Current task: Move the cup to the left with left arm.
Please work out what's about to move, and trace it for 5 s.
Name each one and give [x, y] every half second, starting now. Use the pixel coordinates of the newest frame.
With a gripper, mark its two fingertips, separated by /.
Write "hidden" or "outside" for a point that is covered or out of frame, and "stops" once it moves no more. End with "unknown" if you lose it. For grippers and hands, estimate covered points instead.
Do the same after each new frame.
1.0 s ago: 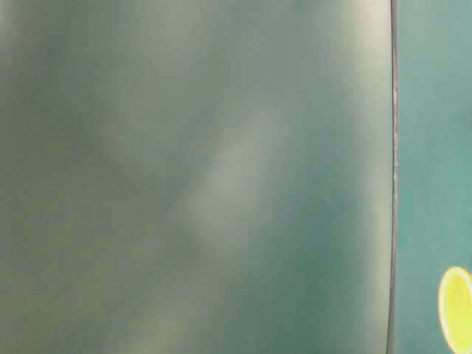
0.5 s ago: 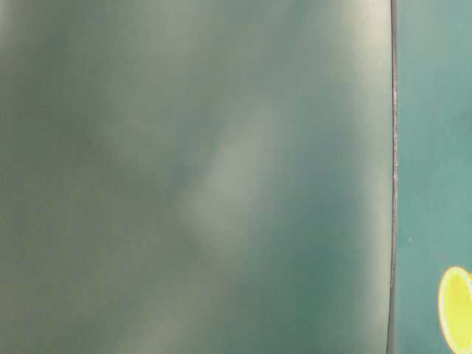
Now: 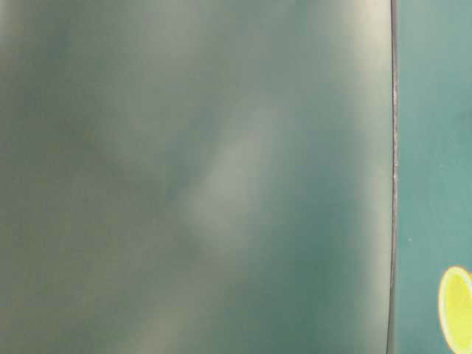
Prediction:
yellow plastic cup: [459, 310] [459, 310] [459, 310] [459, 310] [459, 310] [459, 310] [459, 309] [457, 300] [452, 296] [445, 311] hidden
black robot gripper: outside outside outside outside outside [469, 338]/[471, 353] [471, 308]/[471, 342] [470, 294]/[471, 322] [464, 292]/[471, 315] [459, 306]/[471, 324] outside

